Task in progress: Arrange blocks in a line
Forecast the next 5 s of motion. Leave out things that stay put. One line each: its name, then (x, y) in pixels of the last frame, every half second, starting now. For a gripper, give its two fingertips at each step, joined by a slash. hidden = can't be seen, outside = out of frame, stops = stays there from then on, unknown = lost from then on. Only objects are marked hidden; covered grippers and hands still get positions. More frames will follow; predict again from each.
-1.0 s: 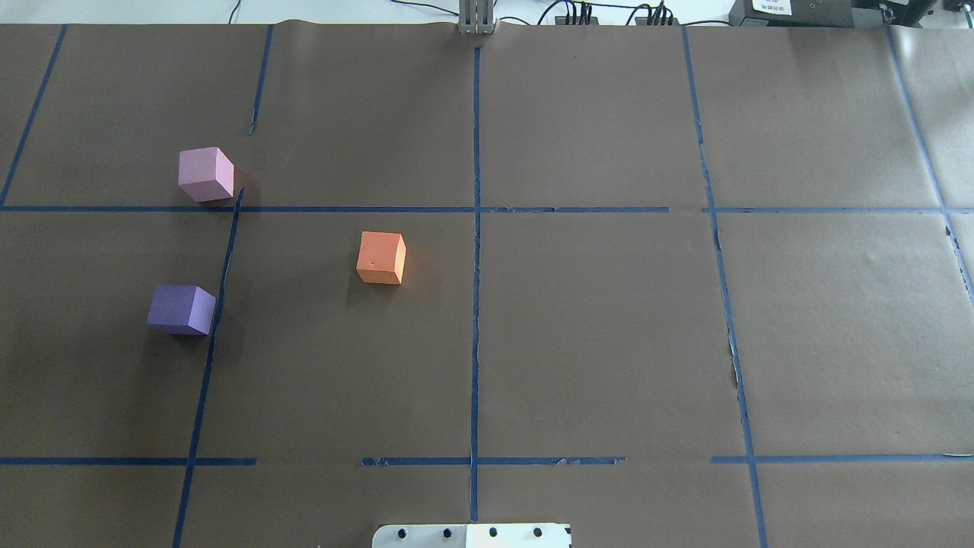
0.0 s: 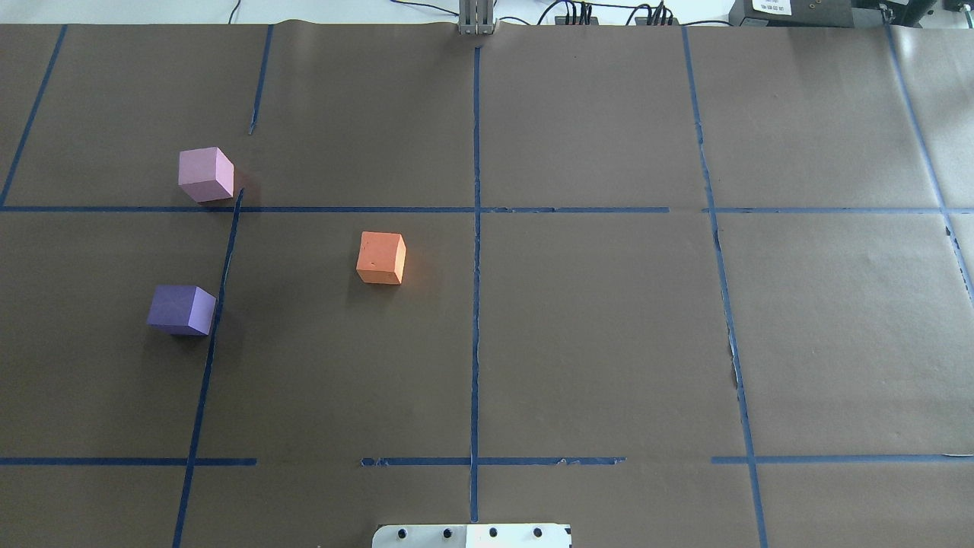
orange block: (382, 257) (382, 257) (382, 257) (382, 257) (382, 257) (382, 257) (332, 249) (240, 246) (195, 246) stops
robot's left gripper: outside (110, 131)/(165, 135) (271, 180)/(328, 182) (332, 220)/(387, 216) (354, 253)/(409, 249) (358, 266)/(409, 264) (335, 257)/(367, 255) (210, 253)/(242, 252) (177, 254)/(210, 255) (166, 250)/(219, 251) (75, 184)/(135, 188)

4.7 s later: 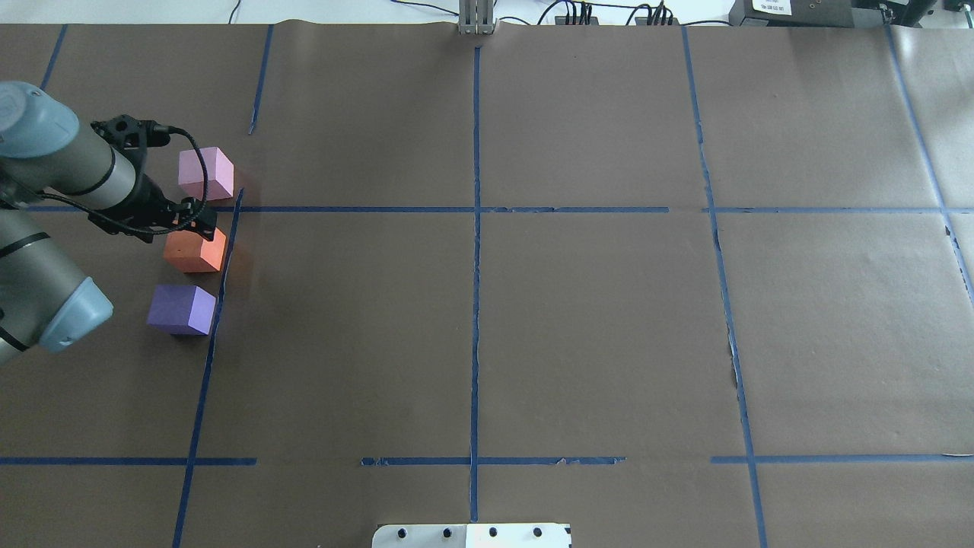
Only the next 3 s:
robot's left gripper: (149, 234)/(205, 234) outside/(43, 161) outside outside outside stops

